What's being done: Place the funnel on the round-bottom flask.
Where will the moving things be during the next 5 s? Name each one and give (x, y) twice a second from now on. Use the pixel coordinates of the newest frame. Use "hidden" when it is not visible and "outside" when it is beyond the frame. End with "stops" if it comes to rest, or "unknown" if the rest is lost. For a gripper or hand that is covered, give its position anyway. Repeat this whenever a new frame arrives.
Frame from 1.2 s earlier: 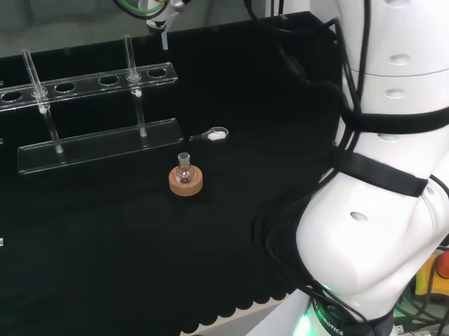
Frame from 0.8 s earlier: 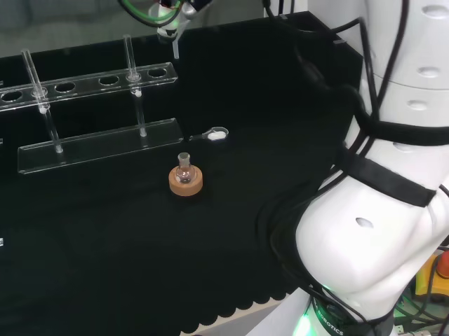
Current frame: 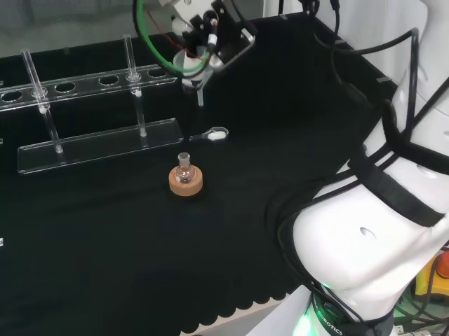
translucent plastic funnel: (197, 74) (192, 90) (186, 107) (182, 115) (178, 116) (176, 108) (173, 100) (189, 114) (177, 123) (176, 128) (178, 127)
robot's hand: (191, 69) (187, 92) (182, 105) (177, 113) (169, 118) (148, 98) (169, 96) (185, 111) (169, 120) (170, 125) (173, 123)

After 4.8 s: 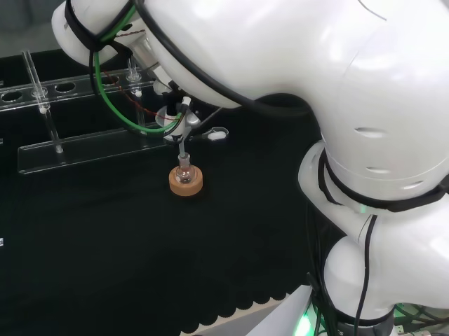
translucent plastic funnel: (177, 127) (179, 126) (181, 126) (182, 129) (182, 133) (181, 136) (180, 139) (180, 140) (180, 141) hidden hidden
robot's hand: (173, 124) (173, 123) (176, 123) (177, 125) (177, 130) (177, 132) (176, 135) (177, 135) (174, 135) (174, 125) (177, 105)

